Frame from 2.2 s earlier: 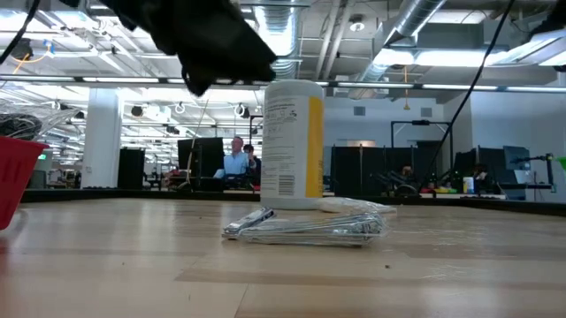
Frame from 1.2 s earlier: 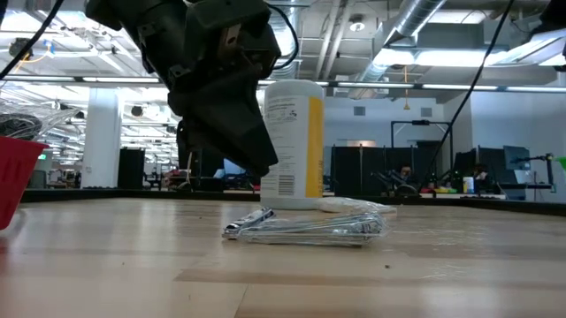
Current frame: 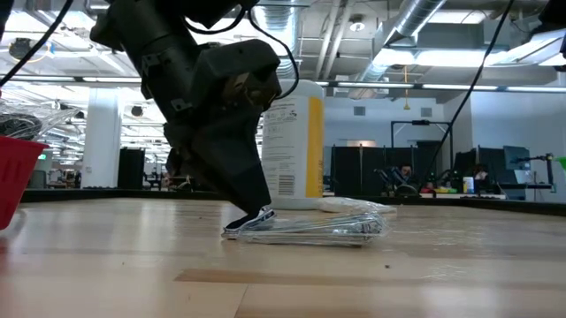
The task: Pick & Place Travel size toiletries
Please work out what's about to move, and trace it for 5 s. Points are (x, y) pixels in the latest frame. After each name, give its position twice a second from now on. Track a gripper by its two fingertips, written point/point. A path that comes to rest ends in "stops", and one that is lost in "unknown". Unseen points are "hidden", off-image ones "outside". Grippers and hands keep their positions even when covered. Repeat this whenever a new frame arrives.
silver nail clipper: (249, 223) (259, 221) (270, 219) (266, 219) (256, 192) (291, 91) (315, 24) (321, 18) (323, 16) (324, 14) (331, 15)
plastic-wrapped nail clipper: (327, 226) (342, 227) (357, 227) stops
robot's left gripper: (258, 210)/(265, 205) (272, 222)/(281, 217) (272, 257)/(279, 258) (274, 252)/(275, 253) (286, 180)/(287, 179) (310, 96)/(311, 94) (341, 19)/(341, 15) (345, 11)/(346, 6) (352, 4)/outside outside outside
robot's right gripper: outside outside outside outside outside/(547, 60) (481, 35)/(474, 51) outside/(392, 7) outside/(366, 12) outside/(361, 5) outside/(361, 6) outside

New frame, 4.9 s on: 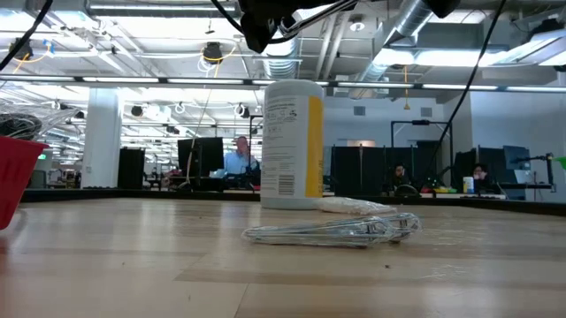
silver nail clipper: (325, 12) (353, 23) (370, 30) hidden hidden hidden hidden hidden hidden hidden hidden
robot's left gripper: outside (355, 2)/outside (355, 2)/outside (355, 1)/outside (355, 1)/outside (354, 2)/outside (354, 1)/outside (318, 64)/(319, 54) (302, 147)/(300, 140) (318, 195)/(318, 193) (312, 221)/(312, 221)
robot's right gripper: outside outside/(368, 3) (437, 16)/(433, 24) outside outside outside outside outside outside outside outside

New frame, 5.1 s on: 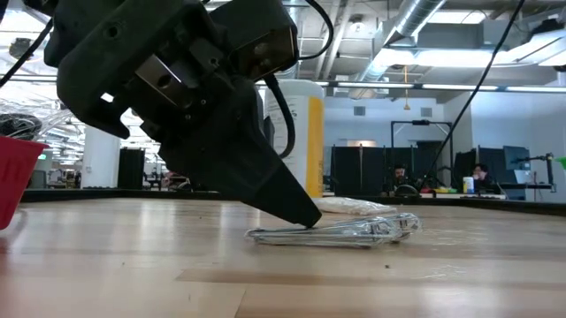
plastic-wrapped nail clipper: (323, 234) (325, 231) (321, 229) (318, 227) (317, 226) (325, 159) (318, 49) hidden hidden hidden hidden
robot's left gripper: (312, 221)/(312, 222) (312, 221)/(311, 223) (310, 222)/(308, 226) (297, 234)/(295, 242) (296, 236)/(295, 238) (305, 189)/(305, 189) (323, 42)/(324, 35) outside outside outside outside

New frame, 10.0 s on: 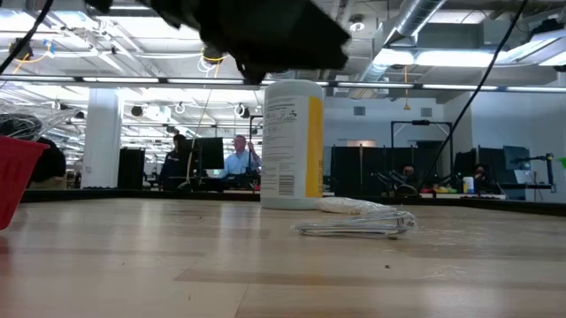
plastic-wrapped nail clipper: (356, 224) (356, 224) (356, 224) (356, 224) (356, 224) (356, 224) (357, 224) (356, 223) (350, 222) (356, 156) (371, 61)
robot's left gripper: (345, 58)/(347, 43) (344, 149)/(347, 145) (346, 184)/(349, 184) (346, 194)/(347, 196) (346, 194)/(348, 197) (344, 200)/(348, 207) (343, 228)/(347, 241) (341, 232)/(344, 242) (340, 238)/(340, 240) (355, 153)/(356, 152) (364, 73)/(365, 68)
robot's right gripper: outside outside outside outside outside outside outside outside outside outside outside/(522, 14)

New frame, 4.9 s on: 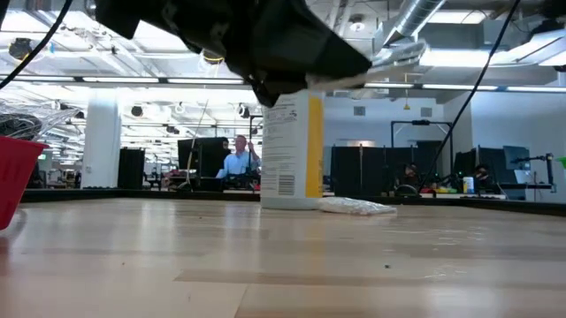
plastic-wrapped nail clipper: (368, 69) (383, 28) (383, 11) (383, 8) (383, 6) (383, 6) (381, 8) (380, 6) (380, 8) (379, 9) (400, 19)
robot's left gripper: (363, 79)/(365, 74) (374, 43)/(376, 36) (384, 12)/(386, 3) (386, 7)/outside outside (386, 1)/outside (385, 6)/outside (386, 0)/outside (386, 3)/outside (385, 7)/outside outside
robot's right gripper: outside/(550, 19) outside/(458, 3) outside outside outside/(420, 4) outside (388, 20)/(384, 35) (387, 34)/(382, 47) (384, 30)/(382, 36) (386, 31)/(384, 37) (410, 43)/(407, 48)

